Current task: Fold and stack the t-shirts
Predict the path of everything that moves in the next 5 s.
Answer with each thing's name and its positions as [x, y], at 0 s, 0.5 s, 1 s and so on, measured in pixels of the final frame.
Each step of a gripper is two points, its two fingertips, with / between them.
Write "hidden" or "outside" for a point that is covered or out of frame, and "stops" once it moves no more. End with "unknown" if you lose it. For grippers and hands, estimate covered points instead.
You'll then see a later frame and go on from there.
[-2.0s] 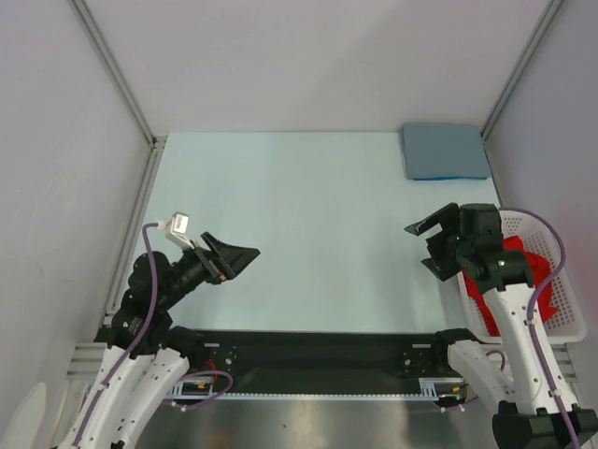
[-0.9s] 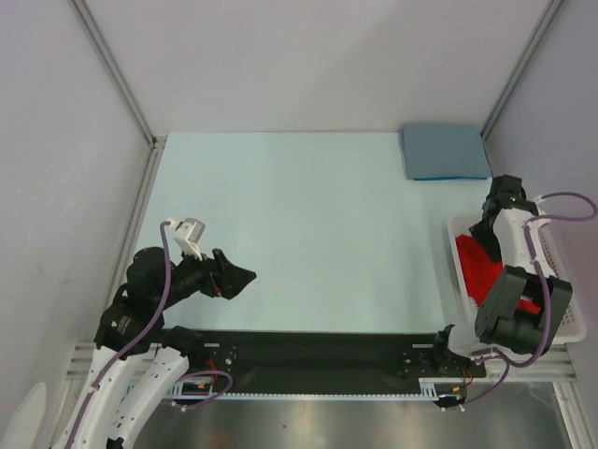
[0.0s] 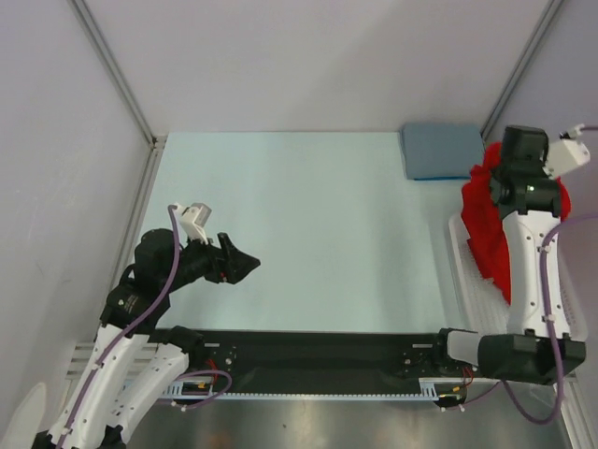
red t-shirt: [510, 217] [334, 210] [322, 243] [321, 243] [321, 243] [321, 240] [313, 207] [298, 118] [285, 195] stops
robot's left gripper: [238, 255]/[259, 259] [225, 248]/[249, 251] [246, 261]/[263, 257] [258, 257]/[278, 252] [278, 251]/[290, 249] [285, 248]/[285, 248] [249, 171]/[249, 171] [196, 104]/[196, 104] [198, 271]/[216, 260] [216, 247]/[234, 237] [203, 229]/[211, 223]
robot's right gripper: [511, 176]/[511, 176] [325, 197]/[343, 197] [366, 254]/[395, 260] [386, 245]/[408, 255] [380, 227]/[393, 233] [389, 232]/[389, 232] [388, 174]/[388, 174] [408, 102]/[408, 102] [384, 273]/[394, 279] [362, 230]/[377, 239] [363, 259]/[370, 264]

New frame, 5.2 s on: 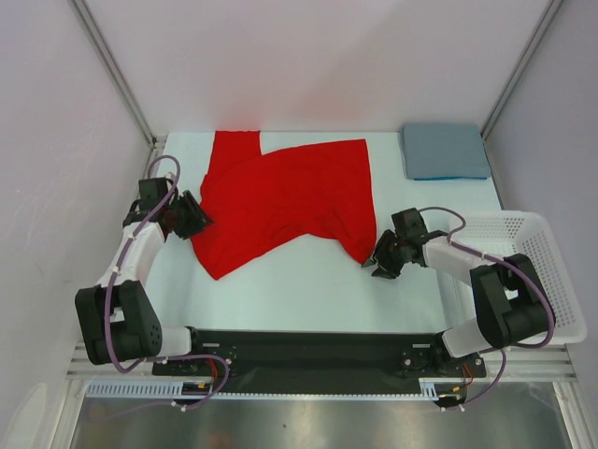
red t-shirt: [284, 198] [284, 198] [284, 198] [284, 198] [285, 199] [286, 199] [286, 199] [286, 199] [286, 199] [285, 199] [276, 176]
robot's left gripper: [204, 228]/[212, 222] [203, 229]/[212, 223] [201, 230]/[211, 223] [201, 230]/[211, 224] [199, 228]/[207, 223] [199, 227]/[204, 225] [198, 233]/[204, 230] [199, 226]/[203, 223] [201, 223]/[205, 221] [203, 222]/[203, 222] [203, 125]/[203, 125]
robot's right gripper: [363, 265]/[372, 272] [364, 254]/[369, 266] [366, 260]/[369, 272] [362, 257]/[363, 264] [376, 261]/[376, 261] [379, 262]/[379, 262] [377, 261]/[377, 261] [374, 260]/[374, 260] [372, 258]/[372, 258] [373, 257]/[373, 257] [376, 191]/[376, 191]

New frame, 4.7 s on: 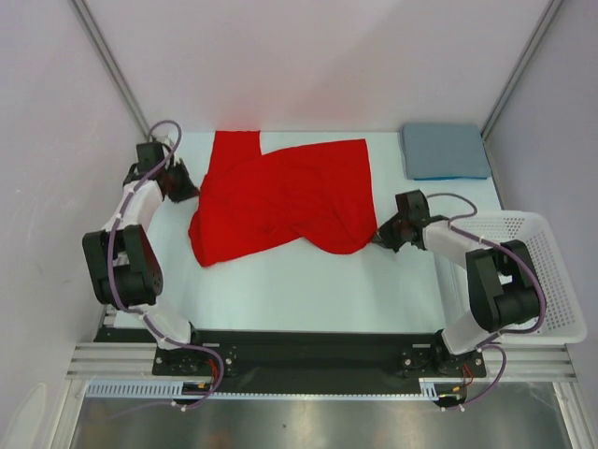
red t-shirt: [284, 196] [268, 159] [248, 141] [252, 210] [298, 239] [304, 162] [270, 150] [273, 258] [316, 232] [329, 220] [321, 216]
robot's left gripper: [200, 193]/[200, 193] [197, 81]/[197, 81] [131, 21]/[131, 21] outside outside outside [36, 58]/[36, 58] [8, 74]/[8, 74] [225, 116]/[225, 116] [182, 159]/[182, 159] [181, 140]/[181, 140]
robot's right gripper: [373, 239]/[373, 239] [385, 156]/[385, 156] [409, 97]/[409, 97] [504, 72]/[504, 72] [439, 44]/[439, 44] [433, 38]/[433, 38] [515, 76]/[515, 76] [492, 61]/[492, 61] [377, 110]/[377, 110] [344, 113]/[344, 113] [347, 107]/[347, 107]

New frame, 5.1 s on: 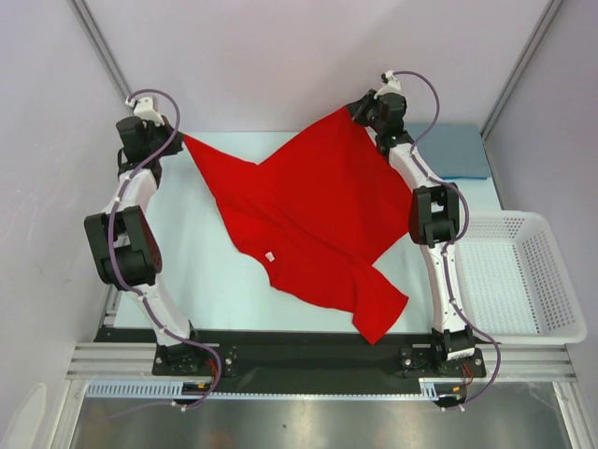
red t-shirt: [320, 215] [320, 215] [322, 222] [322, 222] [322, 222] [322, 222] [322, 223] [322, 223] [322, 223] [315, 229] [285, 239]
robot's left gripper: [182, 135]/[182, 135] [182, 143]/[182, 143] [179, 157]/[194, 152] [284, 231]/[295, 231] [267, 261]/[276, 258] [210, 275]/[216, 269] [228, 262]/[243, 251] [229, 254]/[242, 247] [236, 248]/[238, 247] [208, 248]/[208, 248] [165, 245]/[169, 242]
robot's right gripper: [348, 107]/[348, 107] [351, 109]/[351, 109] [354, 107]/[365, 111] [363, 172]/[381, 175] [366, 215]/[384, 217] [359, 221]/[377, 222] [317, 254]/[331, 250] [265, 295]/[278, 285] [271, 289]/[278, 282] [249, 292]/[249, 292] [201, 302]/[205, 300]

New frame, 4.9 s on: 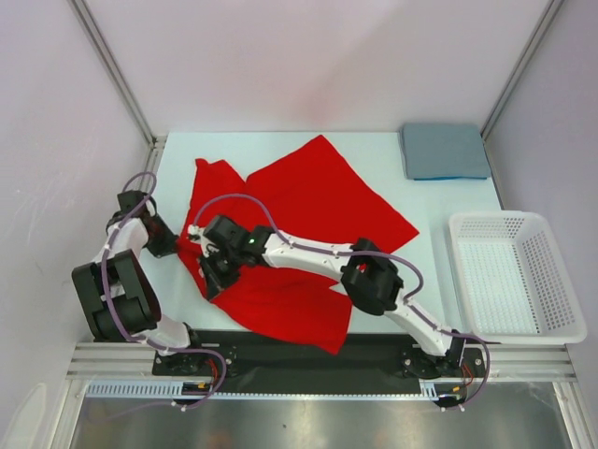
red t-shirt: [288, 239] [279, 239] [279, 239] [279, 239] [279, 239] [280, 239] [281, 239] [287, 238] [299, 234] stops
robot's left gripper: [177, 250]/[177, 250] [153, 246]/[169, 232] [196, 258]/[212, 244] [195, 208]/[217, 195] [174, 219]/[191, 205] [172, 218]/[189, 204] [168, 223]/[185, 207] [171, 229]/[189, 214] [186, 191]/[206, 185] [200, 193]/[212, 190] [205, 192]/[220, 188]
robot's right gripper: [210, 299]/[210, 299] [244, 266]/[256, 263] [361, 221]/[373, 223] [351, 195]/[367, 197] [327, 152]/[338, 152] [327, 164]/[337, 163] [336, 166]/[340, 164] [355, 164]/[355, 164] [377, 161]/[377, 161] stops

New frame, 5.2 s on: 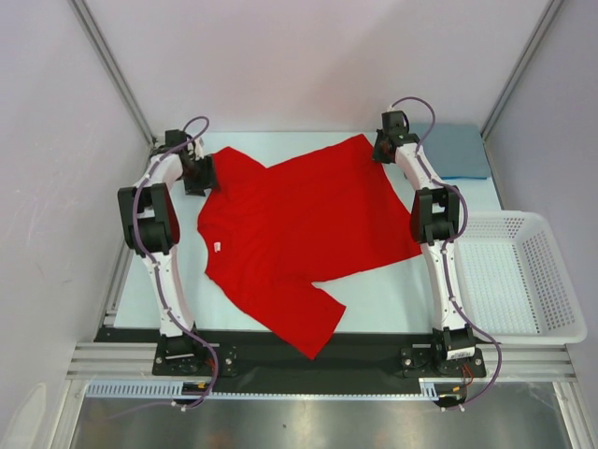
red t-shirt: [301, 233] [300, 232] [296, 228] [292, 225] stops
robot's left gripper: [207, 195]/[221, 191] [212, 191]/[212, 191] [191, 182]/[202, 179] [187, 191]/[209, 185] [257, 278]/[274, 277] [251, 317]/[265, 312] [250, 323]/[262, 317] [252, 322]/[262, 317] [261, 317]/[261, 317] [243, 318]/[243, 318] [242, 314]/[242, 314]
robot's right gripper: [376, 161]/[376, 161] [376, 161]/[376, 161] [368, 161]/[370, 161] [376, 155]/[390, 159] [381, 212]/[397, 213] [387, 240]/[404, 240] [391, 240]/[408, 241] [395, 239]/[412, 240] [398, 239]/[415, 240] [402, 243]/[414, 246] [410, 243]/[423, 247]

